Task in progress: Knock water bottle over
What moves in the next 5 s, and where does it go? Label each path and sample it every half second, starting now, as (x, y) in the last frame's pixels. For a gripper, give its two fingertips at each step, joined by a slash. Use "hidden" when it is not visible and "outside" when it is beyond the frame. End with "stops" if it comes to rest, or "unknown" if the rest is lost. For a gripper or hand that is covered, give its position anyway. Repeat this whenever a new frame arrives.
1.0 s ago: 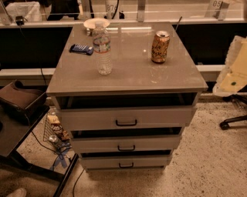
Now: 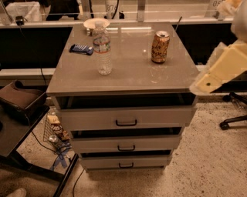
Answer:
robot gripper with yellow fingers: (193, 89)/(220, 7) (170, 85)/(202, 18) (147, 80)/(185, 28) (143, 76)/(180, 27) (128, 63)/(165, 20) (114, 55)/(148, 18) (109, 55)/(140, 23) (99, 58)/(127, 28) (92, 60)/(118, 32) (89, 57)/(104, 38) (90, 53)/(99, 41)

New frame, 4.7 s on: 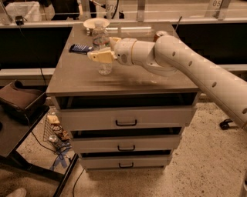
clear plastic water bottle: (102, 49) (100, 49) (99, 50) (100, 48) (106, 38) (113, 32) (112, 40) (107, 51) (103, 61) (99, 68) (98, 68)
robot gripper with yellow fingers: (89, 55)/(101, 40) (90, 52)/(97, 42) (90, 52)/(95, 43) (91, 50)/(96, 41) (97, 43)/(101, 34) (104, 39)/(107, 30) (104, 48)/(107, 38) (101, 58)/(103, 48) (98, 69)/(100, 58) (96, 77)/(98, 65) (96, 78)/(97, 66)

